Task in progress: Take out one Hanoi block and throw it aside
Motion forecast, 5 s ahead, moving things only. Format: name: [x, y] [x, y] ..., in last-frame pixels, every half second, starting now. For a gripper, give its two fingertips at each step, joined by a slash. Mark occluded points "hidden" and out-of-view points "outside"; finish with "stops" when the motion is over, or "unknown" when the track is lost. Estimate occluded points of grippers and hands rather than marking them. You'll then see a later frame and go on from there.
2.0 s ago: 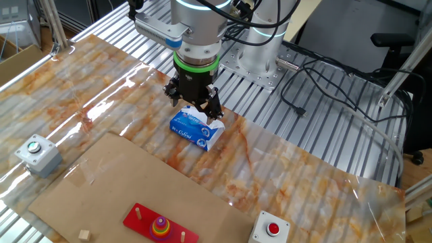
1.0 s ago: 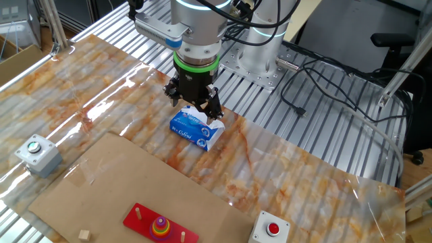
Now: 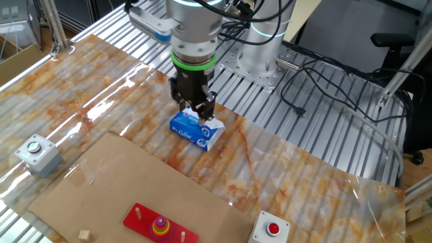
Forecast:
gripper: [200, 122]/[184, 110] [200, 120]/[195, 114] [205, 123]/[200, 117] [200, 133]/[191, 123] [198, 143]/[188, 133] [192, 150]/[182, 140] [191, 152]/[180, 141] [190, 152]/[180, 142] [191, 151]/[180, 141] [194, 153]/[178, 137] [197, 153]/[175, 138]

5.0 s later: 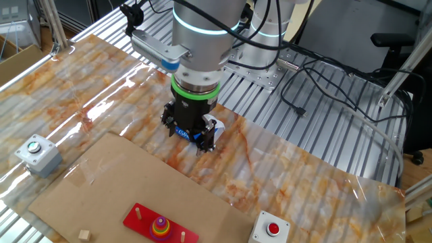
gripper: [199, 153]/[173, 135] [199, 154]/[172, 137] [196, 162]/[168, 145] [188, 176]/[161, 158] [181, 196]/[154, 176] [174, 215]/[147, 193] [167, 225]/[141, 202] [167, 225]/[141, 204] [171, 229]/[151, 213] stops

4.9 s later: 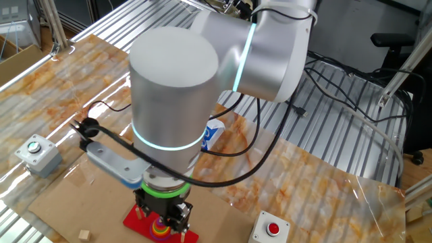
gripper: [172, 229]/[150, 215] [172, 228]/[150, 215] [173, 227]/[150, 214] [173, 228]/[150, 215] [173, 228]/[150, 215] [173, 228]/[150, 214] [173, 227]/[151, 214] [177, 228]/[146, 212] [177, 228]/[146, 212] [176, 227]/[145, 211] [171, 231]/[140, 215]

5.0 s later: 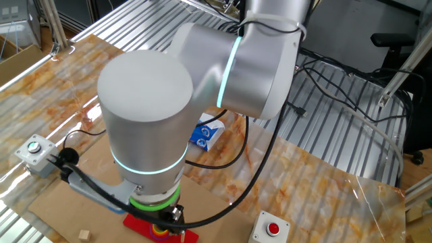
gripper: [171, 231]/[140, 215] [167, 228]/[146, 218] [163, 226]/[154, 222] [163, 226]/[155, 223] [163, 228]/[155, 224] [161, 228]/[154, 225] [162, 227]/[155, 224] stops

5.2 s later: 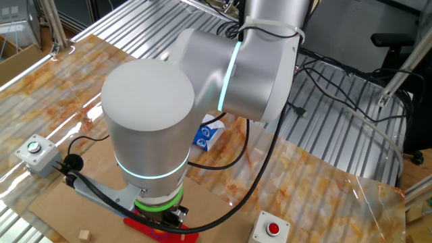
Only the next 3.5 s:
gripper: [162, 224]/[156, 221] [166, 223]/[161, 220] [172, 221]/[167, 218] [184, 214]/[178, 211] [196, 203]/[191, 200] [198, 202]/[193, 200] [202, 203]/[189, 196] [210, 206]/[180, 187]

